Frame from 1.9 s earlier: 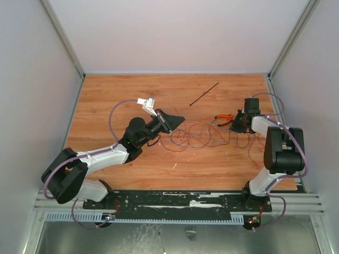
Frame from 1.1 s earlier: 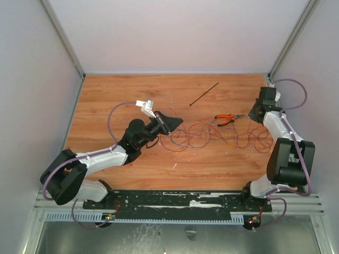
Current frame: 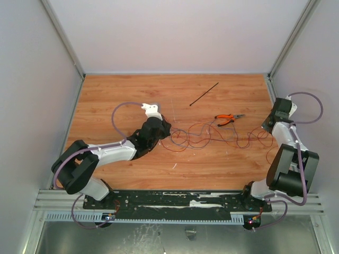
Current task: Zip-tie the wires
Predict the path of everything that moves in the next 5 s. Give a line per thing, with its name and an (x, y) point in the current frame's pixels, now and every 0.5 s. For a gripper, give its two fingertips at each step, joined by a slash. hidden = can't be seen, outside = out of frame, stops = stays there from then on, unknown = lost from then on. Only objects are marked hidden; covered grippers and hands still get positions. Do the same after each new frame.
left gripper: (171, 129)/(169, 132) (174, 132)/(172, 134) (176, 134)/(174, 135) (176, 134)/(175, 136) (176, 134)/(175, 136) (176, 134)/(175, 136) (162, 127)/(173, 128) (139, 117)/(164, 115) (128, 113)/(150, 110) (133, 109)/(147, 111) (131, 109)/(145, 111)
right gripper: (263, 128)/(262, 125) (263, 128)/(262, 126) (263, 128)/(261, 126) (263, 128)/(261, 126) (263, 128)/(261, 126) (259, 126)/(264, 116) (250, 118)/(263, 101) (230, 117)/(244, 100) (206, 133)/(216, 113) (200, 137)/(206, 116) (193, 137)/(195, 116)

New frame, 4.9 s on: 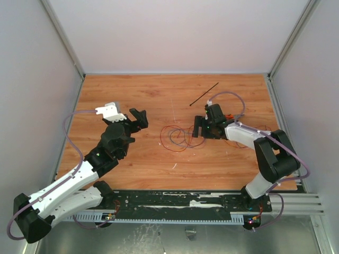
bundle of red and blue wires: (212, 138) (212, 138) (212, 138) (212, 138) (211, 137) (211, 137) (211, 137) (211, 137) (211, 137) (209, 135) (207, 132)
right gripper: (193, 137)/(196, 116) (193, 138)/(193, 116) (198, 138)/(198, 120) (203, 139)/(202, 123) (219, 138)/(217, 128) (233, 134)/(234, 121) (222, 133)/(226, 111) (203, 135)/(207, 114) (192, 136)/(196, 115) (183, 130)/(186, 109) (184, 125)/(186, 104)

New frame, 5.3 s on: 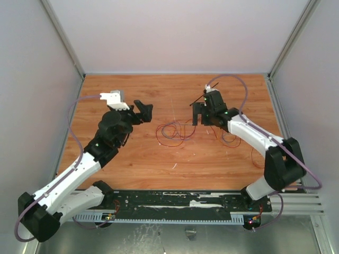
black zip tie: (204, 94) (204, 94) (204, 94) (204, 94) (204, 94) (204, 94) (204, 95) (205, 96) (205, 89) (202, 97) (196, 103)
left gripper: (136, 101)/(152, 105) (163, 84)/(172, 97) (179, 84)/(181, 100) (189, 85)/(187, 103) (194, 88)/(190, 105) (199, 91)/(194, 108) (197, 98)/(193, 107) (194, 104)/(192, 107) (192, 101)/(191, 103) (188, 100)/(187, 102) (181, 98)/(181, 103)
right gripper: (193, 125)/(194, 103) (218, 126)/(222, 103) (221, 129)/(227, 107) (224, 132)/(230, 110) (224, 132)/(230, 110) (225, 132)/(231, 110) (225, 132)/(231, 110) (225, 132)/(230, 110) (218, 129)/(227, 107) (211, 115)/(229, 101) (208, 109)/(225, 95)

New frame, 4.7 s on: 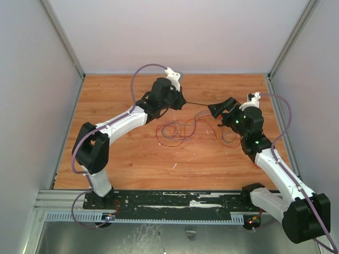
black zip tie: (200, 104) (194, 103) (193, 103) (193, 103) (193, 103) (193, 103) (193, 105) (193, 100) (195, 82) (188, 98) (184, 112)
left gripper: (186, 101)/(185, 103) (179, 96)/(179, 102) (153, 84)/(164, 98) (140, 86)/(159, 97) (138, 87)/(157, 98) (137, 88)/(157, 98) (137, 88)/(156, 98) (137, 89)/(156, 98) (139, 91)/(158, 98) (152, 100)/(164, 107) (164, 105)/(171, 111)
right gripper: (209, 108)/(231, 97) (207, 110)/(222, 94) (194, 106)/(198, 87) (181, 105)/(179, 88) (174, 105)/(171, 88) (177, 103)/(173, 90) (177, 102)/(174, 99) (180, 90)/(178, 88) (184, 70)/(182, 67) (176, 75)/(174, 73) (173, 86)/(171, 83)

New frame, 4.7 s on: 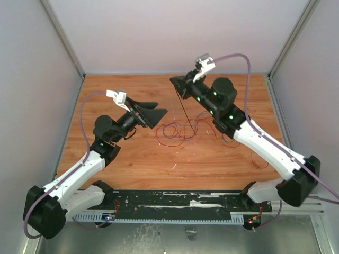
black zip tie: (184, 108) (184, 115) (184, 122) (182, 124) (181, 120) (176, 112) (172, 107) (171, 107) (171, 107) (172, 107) (186, 102)
left gripper: (158, 104)/(167, 111) (167, 106)/(173, 111) (176, 109)/(178, 112) (180, 110)/(180, 112) (180, 108)/(180, 110) (175, 101)/(175, 104) (170, 97)/(170, 99) (170, 97)/(170, 99) (169, 97)/(169, 99) (170, 97)/(170, 99) (171, 98)/(178, 100)
right gripper: (172, 81)/(170, 79) (173, 88)/(172, 86) (175, 96)/(173, 94) (177, 103)/(175, 97) (187, 107)/(191, 99) (185, 129)/(184, 118) (177, 141)/(168, 128) (174, 132)/(166, 122) (175, 125)/(168, 119) (176, 117)/(173, 114) (189, 109)/(187, 107)

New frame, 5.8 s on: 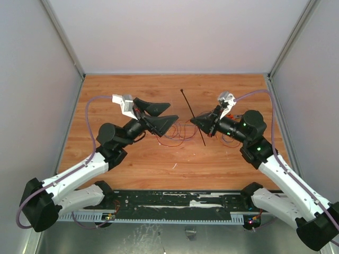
black zip tie: (193, 117) (191, 127) (186, 130) (185, 130) (185, 130) (185, 123) (165, 107) (144, 104) (138, 107) stops
left gripper: (171, 104)/(179, 117) (177, 108)/(180, 115) (179, 112)/(180, 114) (180, 112)/(181, 115) (180, 112)/(181, 115) (181, 107)/(181, 110) (160, 91)/(161, 94) (136, 89)/(137, 91) (130, 92)/(131, 94) stops
right gripper: (191, 122)/(191, 120) (188, 131)/(188, 129) (183, 134)/(183, 132) (182, 135)/(182, 133) (182, 134)/(183, 131) (183, 134)/(189, 126) (187, 141)/(194, 123) (182, 143)/(181, 122) (173, 141)/(170, 121) (166, 143)/(161, 124) (160, 144)/(154, 126)

